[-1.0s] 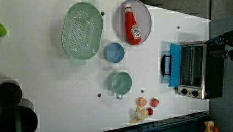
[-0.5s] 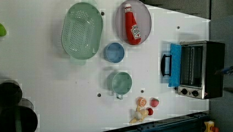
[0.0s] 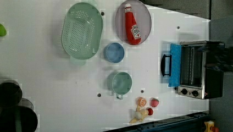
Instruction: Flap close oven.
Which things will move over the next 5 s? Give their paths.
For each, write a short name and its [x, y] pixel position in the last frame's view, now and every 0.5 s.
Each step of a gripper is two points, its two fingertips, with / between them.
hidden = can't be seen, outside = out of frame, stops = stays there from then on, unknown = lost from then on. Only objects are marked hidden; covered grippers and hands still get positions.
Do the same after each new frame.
blue oven door with black handle: [174, 65] [174, 65] [174, 65] [174, 65] [174, 65] [174, 65] [176, 66] [184, 66] [190, 66] [193, 66] [193, 66]
robot gripper: [197, 50]/[205, 66] [179, 50]/[184, 66] [166, 51]/[168, 66] [166, 53]/[169, 67] [166, 54]/[169, 67] [166, 53]/[169, 67] [170, 50]/[173, 64] [186, 46]/[190, 59] [193, 48]/[200, 58] [196, 50]/[205, 58] [209, 42]/[220, 55]

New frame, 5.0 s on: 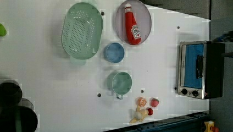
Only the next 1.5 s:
robot gripper: [212, 41]/[222, 55] outside [227, 49]/[232, 65] [223, 51]/[231, 67]

